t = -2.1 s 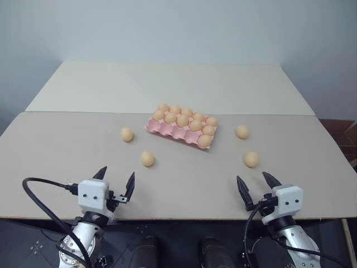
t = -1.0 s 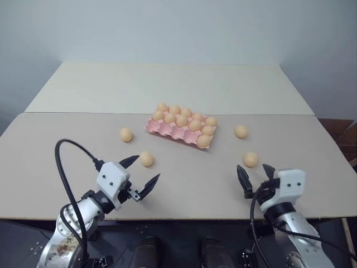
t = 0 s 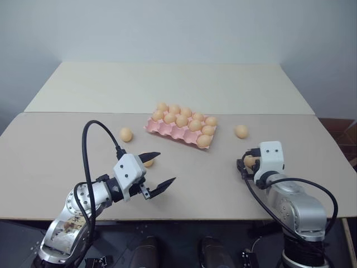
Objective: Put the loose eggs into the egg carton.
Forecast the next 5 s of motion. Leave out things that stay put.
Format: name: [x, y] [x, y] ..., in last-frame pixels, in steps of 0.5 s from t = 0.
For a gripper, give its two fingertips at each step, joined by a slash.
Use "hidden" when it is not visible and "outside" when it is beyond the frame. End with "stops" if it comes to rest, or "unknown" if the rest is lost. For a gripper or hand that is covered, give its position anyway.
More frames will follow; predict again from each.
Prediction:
beige egg: [251, 160] [250, 159] [238, 145] [200, 130] [193, 131] [191, 133] stops
left gripper: [161, 153]/[176, 178] [166, 161]/[179, 188] [149, 159]/[164, 182] [143, 156]/[158, 179] [143, 154]/[159, 176] [143, 154]/[160, 175] [143, 155]/[160, 175] [148, 153]/[165, 173] [161, 149]/[177, 170] [180, 147]/[193, 170] [187, 146]/[199, 170]
right gripper: [239, 162]/[262, 160] [242, 160]/[258, 159] [230, 146]/[245, 143] [192, 132]/[207, 128] [186, 125]/[204, 119] [183, 116]/[205, 109] [197, 127]/[222, 119] [221, 158]/[248, 155] [231, 160]/[258, 158] [232, 134]/[256, 131] [232, 125]/[255, 123]

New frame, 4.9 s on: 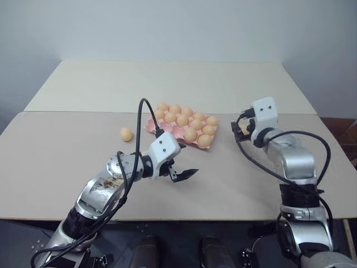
beige egg: [241, 132] [241, 131] [241, 128] [226, 122] [183, 126] [176, 128] stops
left gripper: [186, 146]/[199, 170] [186, 147]/[199, 170] [175, 149]/[188, 171] [147, 153]/[163, 173] [132, 149]/[151, 166] [132, 144]/[152, 161] [134, 143]/[154, 161] [134, 145]/[153, 162] [132, 149]/[152, 165] [129, 153]/[150, 168] [126, 162]/[148, 172]
right gripper: [233, 123]/[255, 121] [232, 130]/[252, 128] [235, 130]/[248, 127] [221, 125]/[234, 120] [177, 129]/[191, 123] [169, 131]/[184, 125] [165, 128]/[183, 121] [168, 132]/[188, 122] [185, 157]/[204, 142] [202, 181]/[220, 163] [206, 199]/[220, 174]

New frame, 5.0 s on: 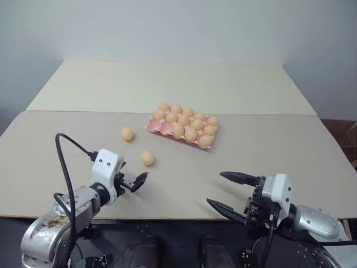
beige egg: [147, 159] [150, 158] [151, 158] [145, 150] [152, 123] [166, 123] [169, 125] stops
left gripper: [126, 162]/[148, 172] [136, 161]/[157, 164] [142, 161]/[161, 163] [138, 151]/[152, 153] [144, 125]/[160, 127] [158, 122]/[172, 127] [161, 123]/[175, 128] [160, 121]/[176, 126] [149, 130]/[169, 139] [137, 137]/[159, 146] [124, 134]/[147, 138]
right gripper: [206, 199]/[220, 174] [205, 194]/[218, 168] [202, 194]/[215, 166] [201, 189]/[214, 162] [188, 159]/[206, 138] [184, 164]/[200, 141] [185, 165]/[201, 142] [186, 166]/[202, 143] [195, 171]/[212, 147] [196, 175]/[212, 150] [188, 172]/[203, 145]

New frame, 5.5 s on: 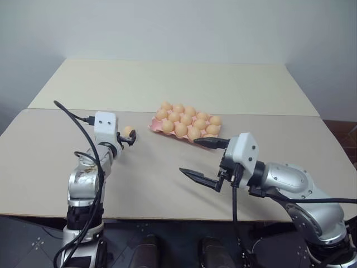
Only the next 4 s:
beige egg: [129, 133] [130, 132] [134, 124] [149, 115] [156, 117] [155, 121] stops
left gripper: [111, 131]/[134, 131] [117, 130]/[137, 130] [125, 124]/[141, 124] [141, 115]/[155, 115] [148, 115]/[162, 116] [147, 118]/[162, 121] [144, 110]/[164, 113] [137, 113]/[161, 115] [134, 135]/[157, 140]
right gripper: [179, 169]/[194, 141] [175, 164]/[190, 137] [175, 163]/[189, 136] [178, 160]/[193, 133] [179, 158]/[195, 133] [179, 160]/[195, 134] [180, 161]/[196, 136] [192, 156]/[213, 138] [211, 150]/[237, 144]

